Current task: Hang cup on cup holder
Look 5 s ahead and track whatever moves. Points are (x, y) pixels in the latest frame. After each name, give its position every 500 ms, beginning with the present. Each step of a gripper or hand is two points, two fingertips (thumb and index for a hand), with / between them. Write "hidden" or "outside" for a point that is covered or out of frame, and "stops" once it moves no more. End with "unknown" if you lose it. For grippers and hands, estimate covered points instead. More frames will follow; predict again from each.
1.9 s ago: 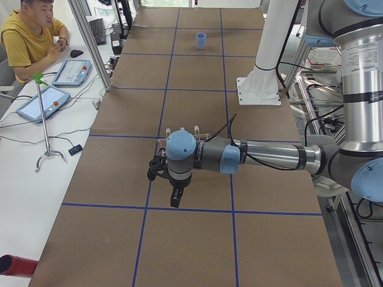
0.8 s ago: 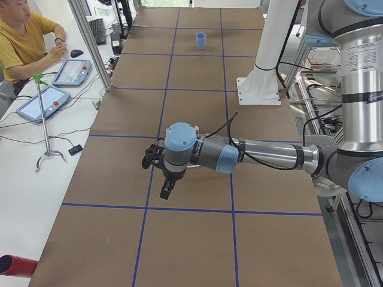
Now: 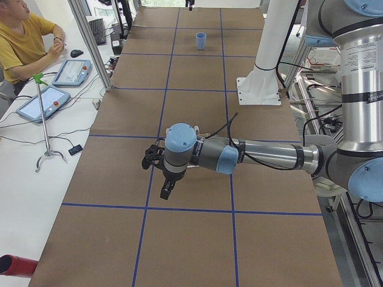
light blue cup: (201, 41) (201, 41) (201, 41) (197, 39) (194, 38) (189, 37) (184, 35) (184, 34) (195, 32) (203, 32) (206, 33)
human hand on the left: (59, 44)/(63, 45) (67, 47)/(73, 49) (75, 50)/(83, 51) stops
human hand on the right: (56, 44)/(60, 48) (52, 43)/(53, 47) (47, 42)/(45, 47) (47, 42)/(46, 48) (48, 43)/(46, 48) stops
robot's left gripper: (166, 196)/(175, 176) (166, 195)/(175, 176) (165, 195)/(174, 175) (164, 194)/(173, 174) (164, 193)/(173, 174) (160, 187)/(171, 169) (148, 160)/(161, 144) (153, 121)/(162, 103) (166, 81)/(172, 63) (186, 66)/(187, 47) (202, 55)/(201, 36)
robot's right gripper: (191, 14)/(187, 10) (193, 28)/(191, 23) (199, 36)/(196, 30) (201, 38)/(200, 37) (199, 36)/(199, 35) (188, 33)/(188, 33) (179, 33)/(179, 33) (183, 33)/(183, 33) (191, 33)/(191, 33) (206, 35)/(206, 35) (208, 38)/(208, 39)

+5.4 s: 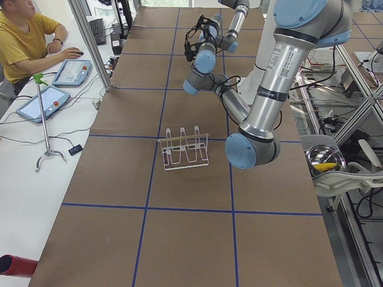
light blue cup: (208, 33) (209, 34) (210, 35) (211, 35) (211, 35) (206, 36) (199, 38) (195, 39) hidden hidden (179, 91)
human hand on the left: (75, 50)/(83, 52) (69, 47)/(76, 49) (63, 44)/(68, 46) (58, 41)/(62, 43) (58, 41)/(62, 43) (56, 37)/(61, 38) (54, 31)/(59, 33) (50, 27)/(56, 26) (40, 24)/(48, 17) (35, 22)/(43, 12) (37, 21)/(42, 12)
human hand on the right: (49, 45)/(47, 51) (51, 45)/(51, 51) (53, 45)/(55, 51) (55, 45)/(58, 51) stops
robot's left gripper: (210, 48)/(208, 30) (210, 49)/(208, 31) (210, 49)/(208, 31) (211, 49)/(209, 32) (211, 46)/(210, 34) (211, 46)/(210, 33) (202, 45)/(201, 33) (189, 54)/(189, 40) (177, 62)/(178, 49) (172, 75)/(173, 62) (177, 87)/(180, 75)
robot's right gripper: (206, 41)/(206, 42) (207, 41)/(207, 42) (210, 43)/(209, 43) (211, 43)/(210, 44) (211, 43)/(211, 43) (213, 35)/(209, 44) (208, 32)/(202, 44) (190, 43)/(187, 50) (172, 39)/(173, 40) (171, 36)/(172, 33) (178, 29)/(177, 23)

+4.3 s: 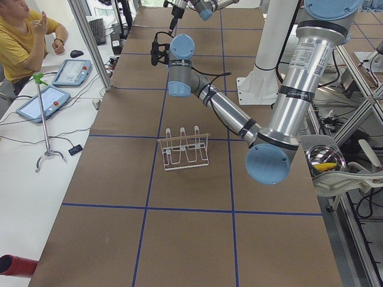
light blue cup: hidden hidden (178, 94) (174, 104) (170, 113) (168, 119) (168, 124) (166, 131) (167, 134) (168, 135) (169, 137)
human hand on the left: (35, 22)/(44, 12) (36, 21)/(42, 12) (37, 21)/(42, 12) (35, 22)/(43, 13) (34, 22)/(44, 13) (33, 22)/(45, 13) (32, 21)/(47, 14) (36, 20)/(46, 19) (34, 20)/(42, 19) (31, 19)/(39, 17) (27, 18)/(35, 16)
robot's left gripper: (172, 70)/(173, 57) (175, 82)/(177, 69) (178, 98)/(181, 87) (177, 109)/(181, 100) (171, 114)/(174, 105) (166, 118)/(169, 109) (166, 124)/(169, 115) (163, 130)/(167, 122) (165, 135)/(168, 126) (166, 136)/(169, 127) (165, 136)/(170, 124)
robot's right gripper: (170, 37)/(171, 35) (175, 33)/(175, 28) (183, 20)/(181, 14) (189, 7)/(186, 1) stops

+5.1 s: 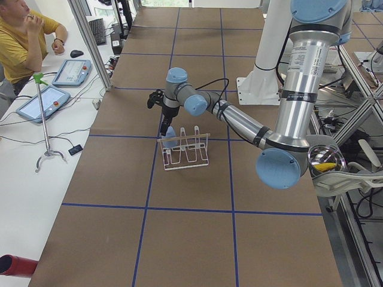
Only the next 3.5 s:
human hand on the left: (26, 18)/(34, 16) (21, 16)/(27, 13) (16, 14)/(21, 11) (14, 14)/(19, 11) (13, 14)/(18, 12) (16, 16)/(20, 14) (20, 19)/(24, 17) (23, 22)/(28, 20)
human hand on the right: (53, 47)/(57, 54) (53, 47)/(57, 53) (54, 46)/(58, 51) (73, 30)/(77, 31) (90, 16)/(94, 14) (92, 19)/(98, 16) stops
robot's left gripper: (164, 135)/(169, 124) (152, 144)/(160, 132) (147, 176)/(158, 160) (157, 197)/(166, 177) (161, 199)/(168, 179) (163, 200)/(171, 180) (164, 201)/(172, 180) (166, 202)/(173, 182)

